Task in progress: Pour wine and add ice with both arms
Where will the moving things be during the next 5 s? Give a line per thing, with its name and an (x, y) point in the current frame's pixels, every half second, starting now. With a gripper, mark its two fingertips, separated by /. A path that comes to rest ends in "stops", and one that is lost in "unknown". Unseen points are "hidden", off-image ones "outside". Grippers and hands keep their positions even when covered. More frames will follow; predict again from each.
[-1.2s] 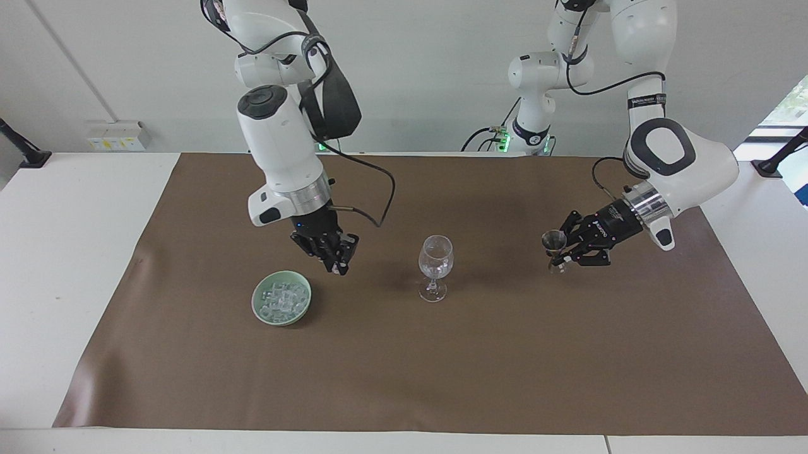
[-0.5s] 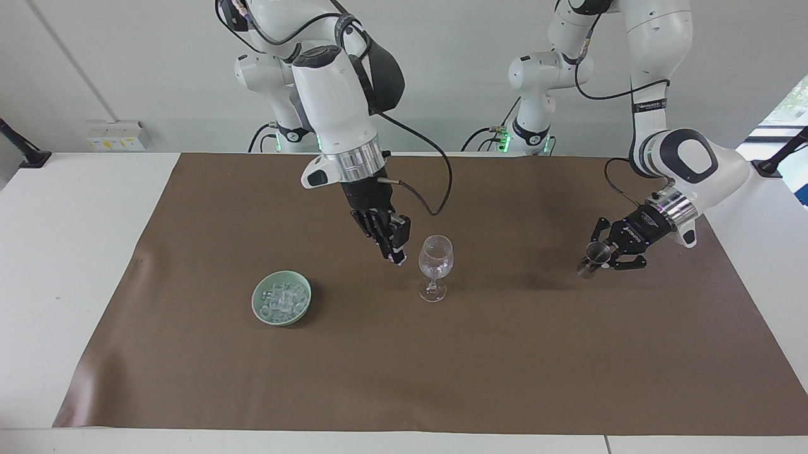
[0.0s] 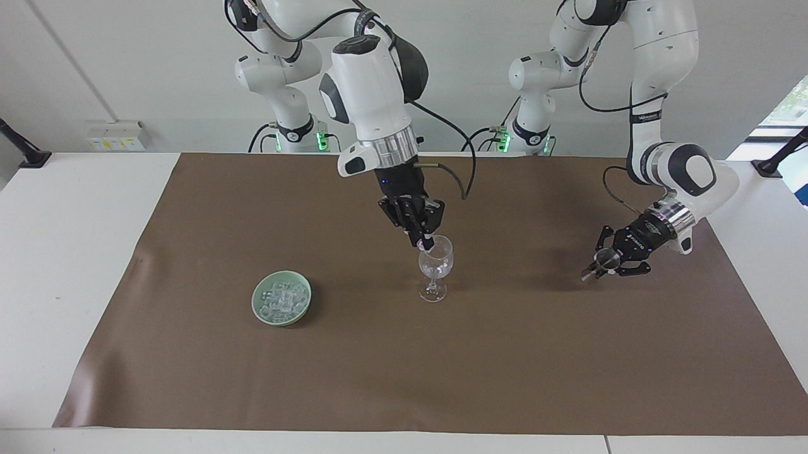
clear ice cube: (424, 243) (424, 231) (425, 231) (433, 235) (437, 242) (436, 243) (436, 243) (437, 259) (437, 267) stops
robot's left gripper: (600, 278)/(593, 271) (596, 283)/(589, 276) (599, 286)/(592, 280) (598, 288)/(591, 282) (598, 288)/(591, 282) (598, 289)/(591, 282) (609, 294)/(586, 273) (612, 292)/(586, 266) (627, 290)/(607, 263) (654, 287)/(641, 261) (661, 272)/(661, 252)
robot's right gripper: (419, 244)/(429, 246) (419, 230)/(430, 232) (421, 232)/(432, 234) (428, 233)/(439, 235) (433, 243)/(444, 245) (431, 244)/(441, 246) (430, 244)/(441, 246) (429, 244)/(443, 247) (422, 241)/(437, 243) (340, 193)/(363, 196) (231, 150)/(264, 150)

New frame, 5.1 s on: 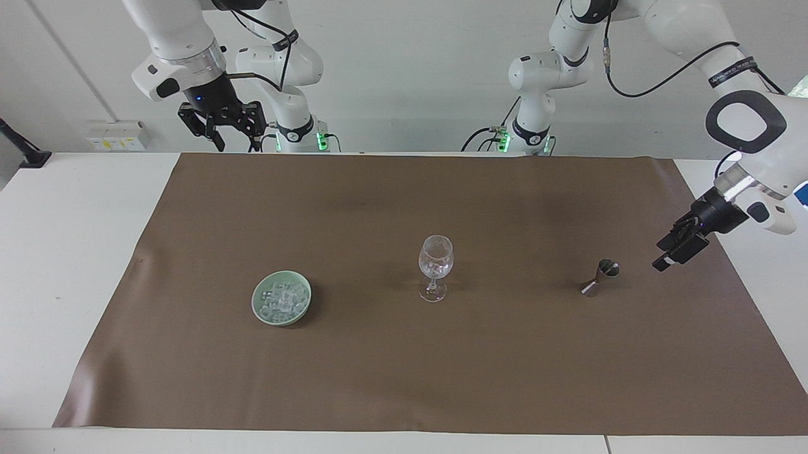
robot's left gripper: (661, 267)/(664, 248) (657, 232)/(679, 224) (644, 210)/(682, 209) (628, 185)/(672, 187) (617, 179)/(661, 182) (616, 170)/(660, 172) (625, 166)/(669, 168) (628, 155)/(673, 156) (618, 161)/(662, 162) stops
robot's right gripper: (223, 148)/(257, 148) (186, 149)/(224, 146) (181, 150)/(225, 146) (182, 150)/(227, 146) (168, 155)/(214, 149) (163, 157)/(210, 151) (159, 154)/(206, 148) stops

